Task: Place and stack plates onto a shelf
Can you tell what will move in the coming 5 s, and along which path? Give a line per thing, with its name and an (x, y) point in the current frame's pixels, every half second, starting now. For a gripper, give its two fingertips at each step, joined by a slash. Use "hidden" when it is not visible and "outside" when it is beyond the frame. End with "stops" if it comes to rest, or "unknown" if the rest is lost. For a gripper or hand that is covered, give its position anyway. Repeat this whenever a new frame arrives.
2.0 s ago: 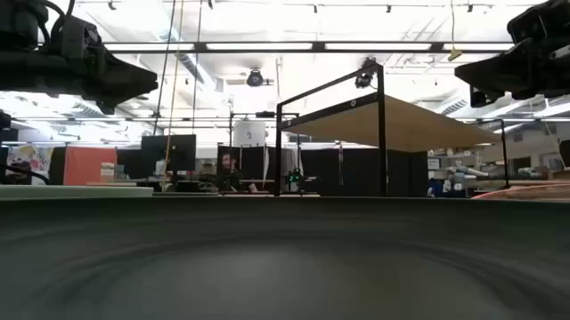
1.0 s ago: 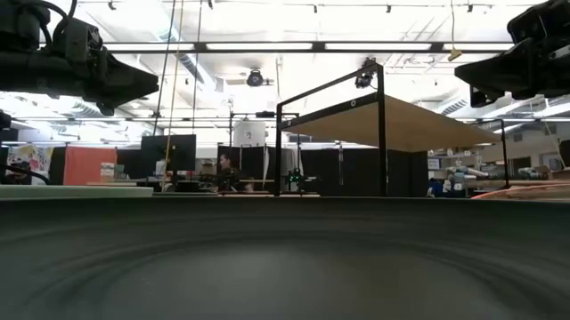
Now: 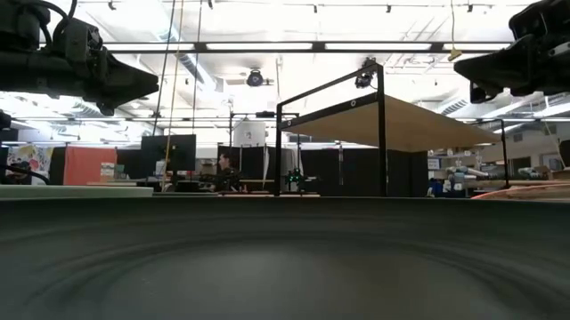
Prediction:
translucent orange plate: (543, 197) (543, 197) (543, 197) (543, 197) (543, 197) (543, 197) (543, 197) (543, 197) (543, 197) (543, 197) (537, 183)
robot's right gripper: (455, 69)/(454, 70) (455, 35)/(452, 39) (468, 0)/(451, 23) outside outside outside outside outside outside outside outside

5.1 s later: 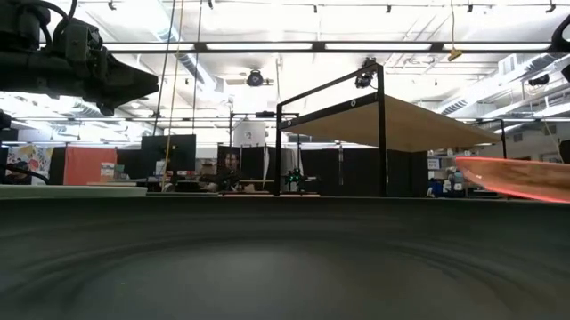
white plate: hidden hidden hidden (534, 9) (470, 4) (410, 13) (384, 56) (378, 88) (377, 99) (376, 101) (375, 103)
translucent orange plate: (536, 180) (543, 197) stops
robot's right gripper: outside outside outside (559, 58)/(558, 61) (464, 39)/(464, 41) (424, 45)/(425, 46) (402, 73)/(403, 74) (399, 100)/(400, 101) (397, 109)/(398, 109) stops

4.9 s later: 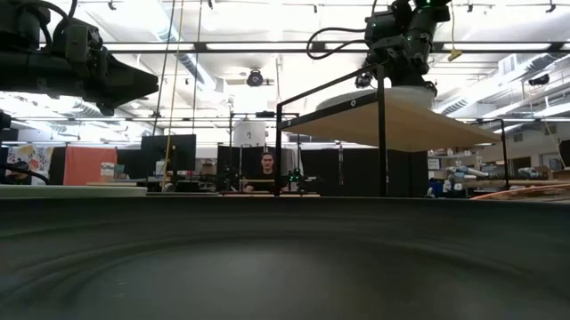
robot's right gripper: (395, 109)/(398, 112) (393, 110)/(399, 116) (393, 111)/(398, 114) (411, 48)/(414, 56) (451, 46)/(453, 58) (489, 32)/(485, 53) (557, 34)/(545, 64) outside outside outside outside

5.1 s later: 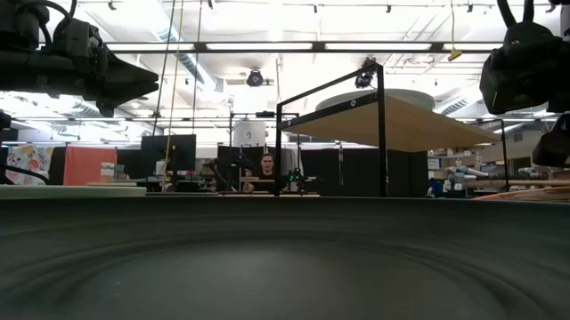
translucent orange plate: (545, 198) (547, 196) (559, 198) (559, 164) (522, 9) (461, 2) (431, 11) (424, 34) (426, 61) (428, 88) (429, 102)
robot's right gripper: outside outside outside outside (539, 55)/(539, 55) (462, 55)/(462, 55) (449, 35)/(449, 35) (430, 42)/(430, 42) (437, 80)/(438, 80) (445, 89)/(445, 89) (449, 103)/(449, 103)

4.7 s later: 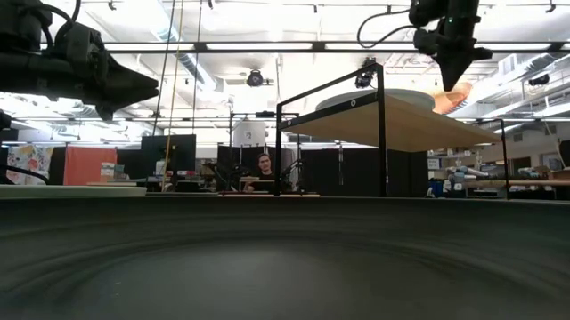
translucent orange plate: (429, 99) (429, 105) (428, 111) (427, 115) (427, 117) hidden hidden hidden hidden hidden hidden
robot's left gripper: (158, 94)/(157, 86) (158, 94)/(157, 87) (158, 95)/(157, 87) (158, 95)/(157, 87) (158, 95)/(157, 87) (158, 90)/(158, 82) (161, 77)/(162, 69) (186, 89)/(189, 84) (187, 119)/(189, 115) (169, 164)/(170, 161) (160, 188)/(161, 186)
robot's right gripper: (447, 92)/(448, 92) (448, 105)/(448, 105) (447, 105)/(448, 105) (445, 105)/(450, 106) (443, 105)/(452, 106) (443, 105)/(453, 106) (445, 79)/(454, 82) (438, 55)/(445, 63) (454, 65)/(460, 76) (447, 42)/(449, 57) (452, 33)/(451, 50)

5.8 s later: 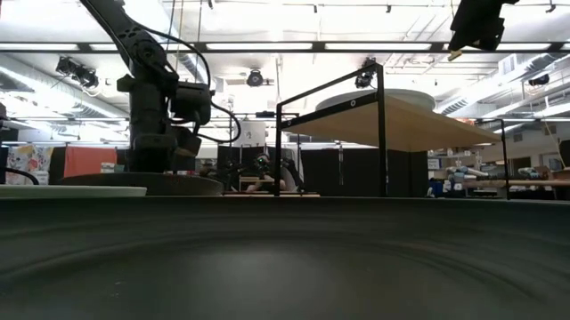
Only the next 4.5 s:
dark gray plate: (141, 188) (150, 198) (155, 196) (162, 181) (172, 152) (193, 112) (235, 64) (240, 56) (236, 50) (237, 49)
robot's left gripper: (149, 207)/(150, 206) (150, 205)/(150, 204) (148, 194)/(149, 194) (146, 171)/(147, 170) (148, 145)/(149, 145) (167, 113)/(168, 113) (203, 81)/(203, 80) (200, 72)/(200, 72) (199, 60)/(200, 59) (200, 59)/(201, 59)
robot's right gripper: (455, 32)/(454, 50) (449, 36)/(449, 53) (426, 27)/(426, 43) (402, 31)/(404, 43) (371, 21)/(376, 32) (367, 24)/(373, 34) (361, 18)/(368, 29) (319, 10)/(326, 20) (285, 17)/(293, 24) (273, 37)/(282, 43)

